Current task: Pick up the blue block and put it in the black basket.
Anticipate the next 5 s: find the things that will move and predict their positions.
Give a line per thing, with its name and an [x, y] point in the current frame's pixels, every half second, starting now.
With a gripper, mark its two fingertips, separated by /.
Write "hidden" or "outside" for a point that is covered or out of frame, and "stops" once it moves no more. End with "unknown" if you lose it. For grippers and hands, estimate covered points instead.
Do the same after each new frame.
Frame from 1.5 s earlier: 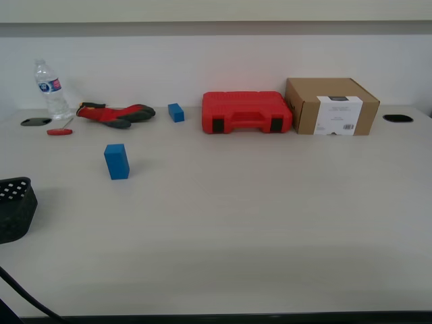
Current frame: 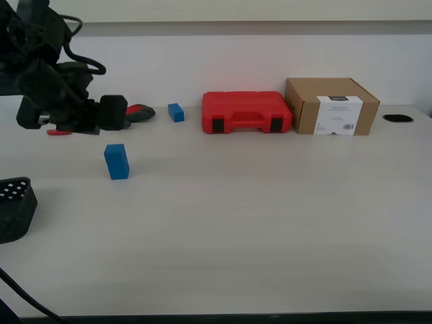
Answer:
blue block: [117, 161] [117, 161] [117, 161] [112, 149] [100, 118] [56, 130] [1, 174] hidden hidden hidden hidden
robot's left gripper: [101, 136]/[101, 136] [110, 130]/[110, 130] [121, 145]/[124, 145] [101, 172]/[130, 174] [122, 147]/[135, 146] [48, 117]/[65, 122] outside outside/[15, 195] outside/[4, 191] outside outside

